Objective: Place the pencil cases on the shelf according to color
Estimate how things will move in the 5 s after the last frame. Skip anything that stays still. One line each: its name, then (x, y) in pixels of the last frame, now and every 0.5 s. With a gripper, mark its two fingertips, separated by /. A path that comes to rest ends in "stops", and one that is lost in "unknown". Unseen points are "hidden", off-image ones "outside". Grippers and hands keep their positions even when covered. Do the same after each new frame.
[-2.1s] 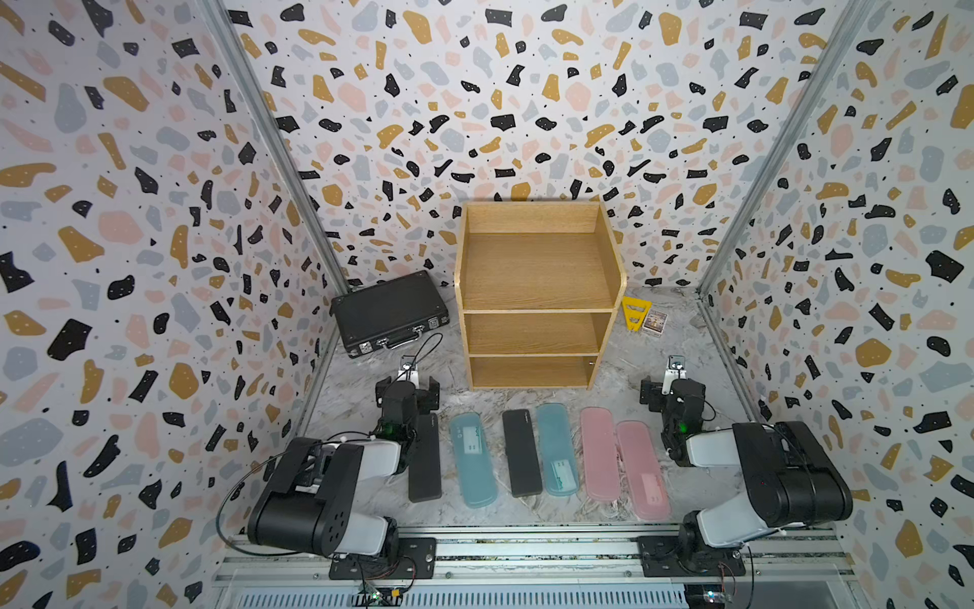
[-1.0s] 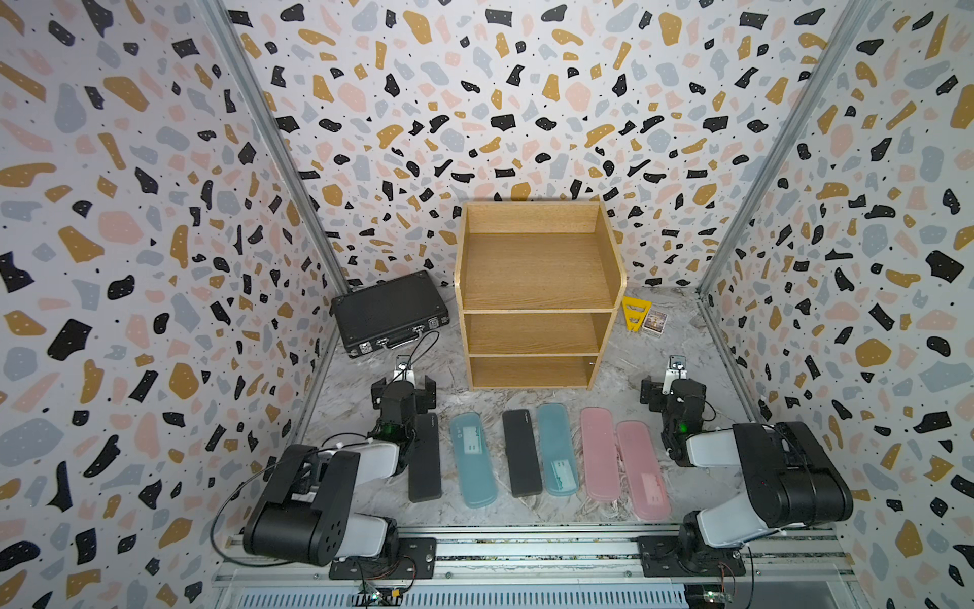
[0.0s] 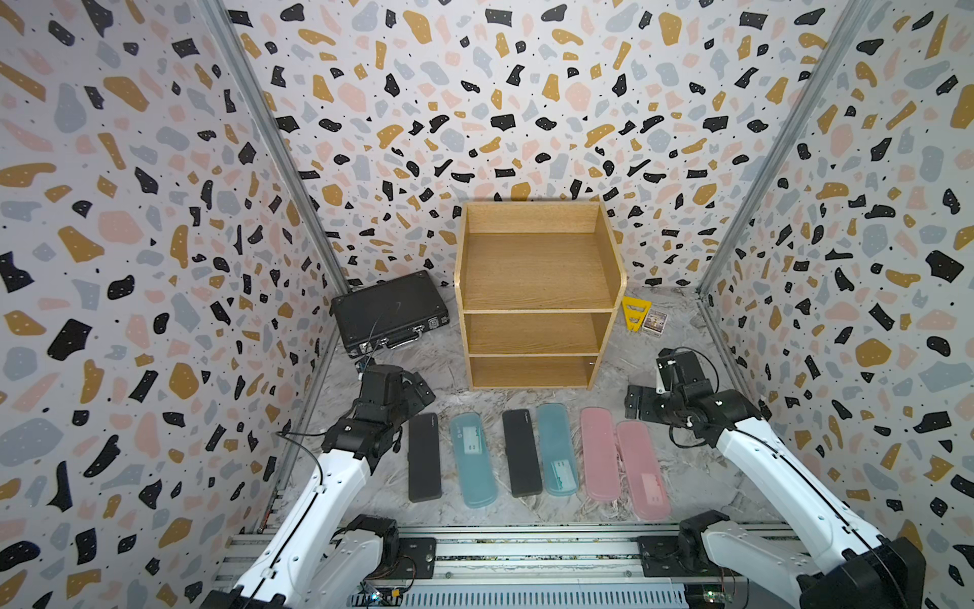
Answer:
pink pencil case: (642, 469) (642, 469) (642, 469) (636, 456) (627, 440) (629, 437) (629, 437) (629, 437) (629, 437) (633, 422) (639, 403)
robot's left gripper: (393, 408)/(426, 384) (415, 416)/(449, 397) (418, 420)/(452, 402) (420, 423)/(453, 405) (421, 424)/(455, 406) (426, 428)/(460, 411) (430, 429)/(465, 414) (432, 431)/(468, 416) (433, 431)/(468, 417) (434, 429)/(469, 415) (431, 423)/(468, 409)
robot's right gripper: (627, 407)/(669, 408) (626, 460)/(669, 461) (625, 477)/(668, 477) (623, 461)/(658, 461) (608, 438)/(648, 438) (620, 462)/(661, 461) (611, 470)/(651, 467) (613, 469)/(648, 466) (615, 467)/(645, 464) (626, 458)/(658, 456) (629, 446)/(662, 442)

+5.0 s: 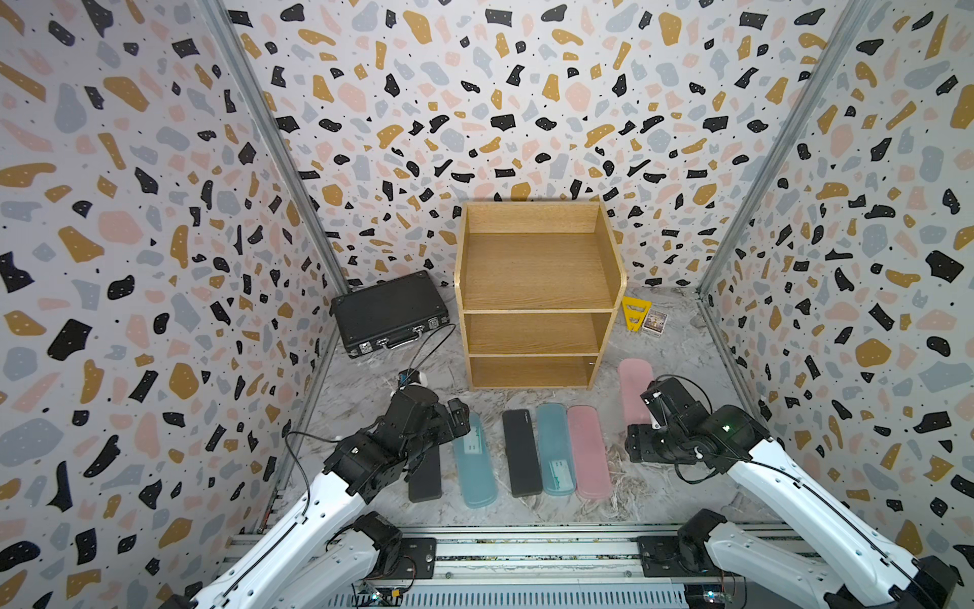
pink pencil case: (639, 403) (622, 407) (604, 410) (587, 383) (579, 336) (575, 289) (575, 263) (575, 257) (571, 278) stops
robot's left gripper: (431, 423)/(468, 409) (430, 422)/(467, 408) (425, 417)/(464, 403) (415, 394)/(457, 382) (418, 381)/(461, 369) (421, 380)/(464, 369) (424, 378)/(468, 370) (426, 379)/(468, 370) (425, 378)/(468, 371) (424, 393)/(466, 385) (435, 429)/(474, 419)
robot's right gripper: (629, 446)/(662, 442) (626, 460)/(659, 451) (606, 459)/(637, 444) (596, 433)/(627, 416) (580, 388)/(612, 370) (564, 333)/(598, 322) (565, 308)/(598, 302) (562, 302)/(599, 296) (554, 291)/(596, 284) (613, 345)/(657, 331) (622, 450)/(662, 439)

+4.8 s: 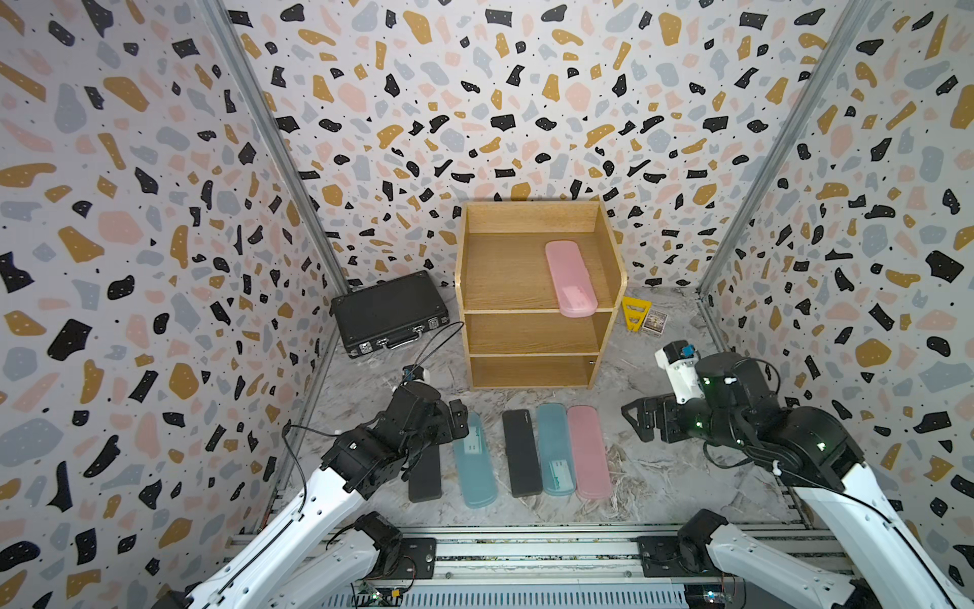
pink pencil case: (589, 451) (589, 451) (589, 451) (591, 449) (600, 445) (599, 445) (599, 445) (598, 445) (598, 445) (598, 443) (605, 439)
robot's left gripper: (428, 423)/(467, 413) (443, 437)/(481, 427) (459, 438)/(496, 429) (460, 439)/(498, 430) (462, 440)/(500, 433) (451, 439)/(490, 431) (442, 440)/(481, 433) stops
robot's right gripper: (623, 417)/(663, 402) (608, 469)/(646, 461) (579, 465)/(616, 456) (578, 466)/(615, 457) (597, 463)/(635, 455) (593, 463)/(631, 454) (596, 481)/(634, 472) (592, 478)/(630, 469) (591, 477)/(629, 468) (593, 474)/(624, 468) (605, 479)/(635, 473)

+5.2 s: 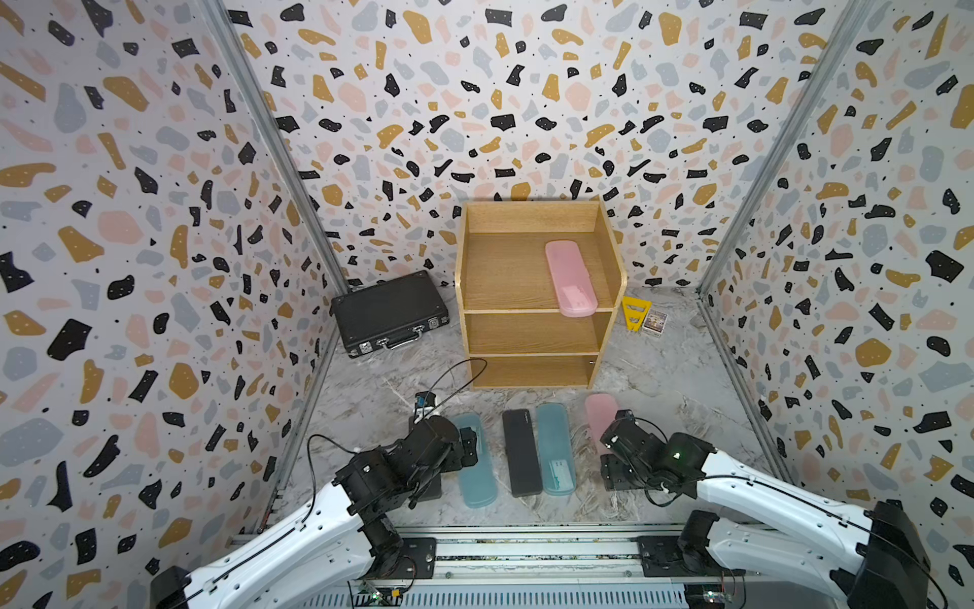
pink pencil case: (609, 437) (592, 412) (560, 389) (539, 344) (520, 287) (508, 268) (508, 254) (505, 261) (499, 279) stops
robot's left gripper: (435, 443)/(475, 435) (423, 408)/(466, 397) (406, 403)/(449, 390) (400, 403)/(443, 390) (407, 404)/(450, 392) (410, 406)/(452, 395) (414, 408)/(456, 398) (413, 407)/(454, 398) (413, 407)/(455, 398) (423, 403)/(461, 400) (440, 433)/(474, 426)
robot's right gripper: (605, 469)/(635, 462) (593, 454)/(623, 441) (566, 433)/(595, 416) (545, 387)/(577, 369) (516, 327)/(548, 317) (492, 305)/(524, 300) (497, 294)/(529, 291) (495, 291)/(531, 288) (485, 294)/(524, 289) (530, 309)/(575, 295) (584, 436)/(624, 422)

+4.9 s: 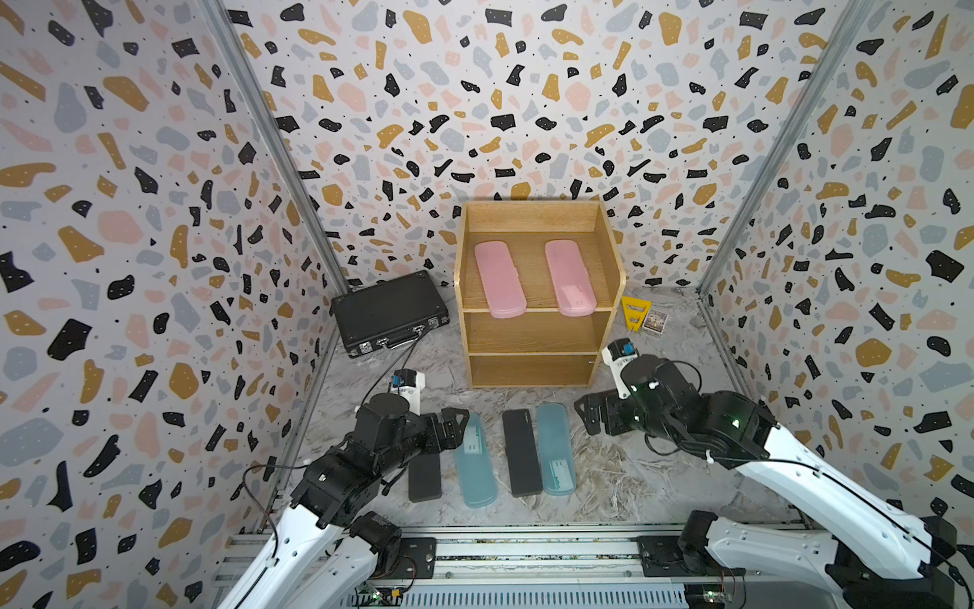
teal pencil case: (555, 449) (555, 449) (555, 449) (556, 449) (562, 448) (562, 448) (562, 448) (562, 448) (563, 448) (568, 449) (579, 443)
robot's left gripper: (435, 422)/(470, 417) (442, 444)/(475, 435) (447, 452)/(479, 443) stops
robot's right gripper: (580, 412)/(620, 396) (563, 475)/(601, 459) (546, 480)/(583, 464) (541, 479)/(578, 465) (563, 483)/(602, 470) (566, 486)/(602, 470) (558, 483)/(594, 468) (558, 486)/(595, 470) (558, 487)/(593, 473) (560, 482)/(588, 471) (581, 480)/(610, 469)

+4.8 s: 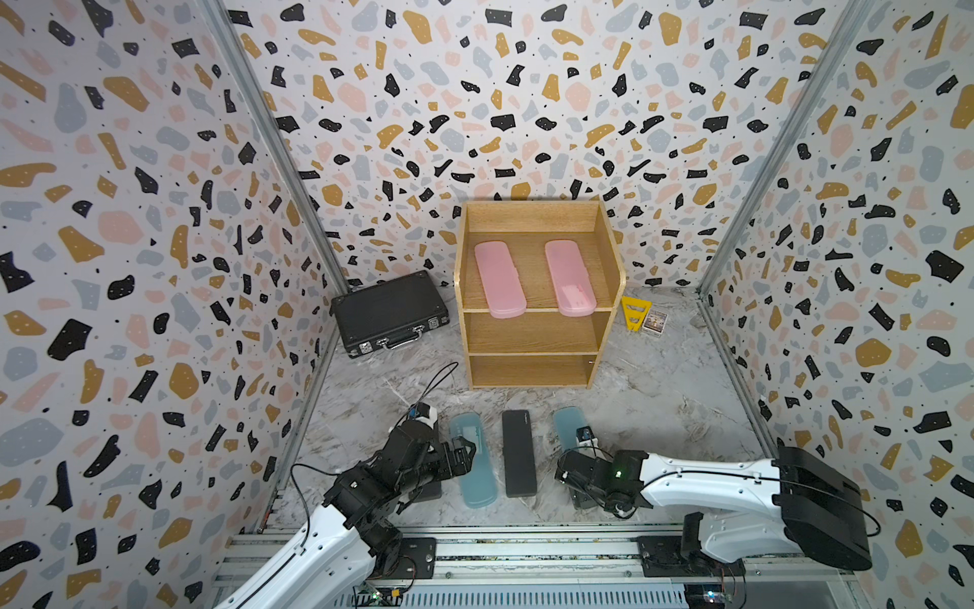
teal pencil case: (577, 451) (584, 428) (581, 394) (571, 351) (565, 330) (565, 327) (565, 327) (566, 326) (566, 330) stops
robot's right gripper: (577, 485)/(606, 473) (582, 465)/(612, 454) (579, 434)/(610, 423) (566, 388)/(597, 382) (554, 365)/(585, 360) (554, 365)/(586, 359) (554, 365)/(589, 359) (550, 357)/(586, 352) (554, 350)/(595, 346) (583, 375)/(606, 371) (568, 394)/(577, 392)

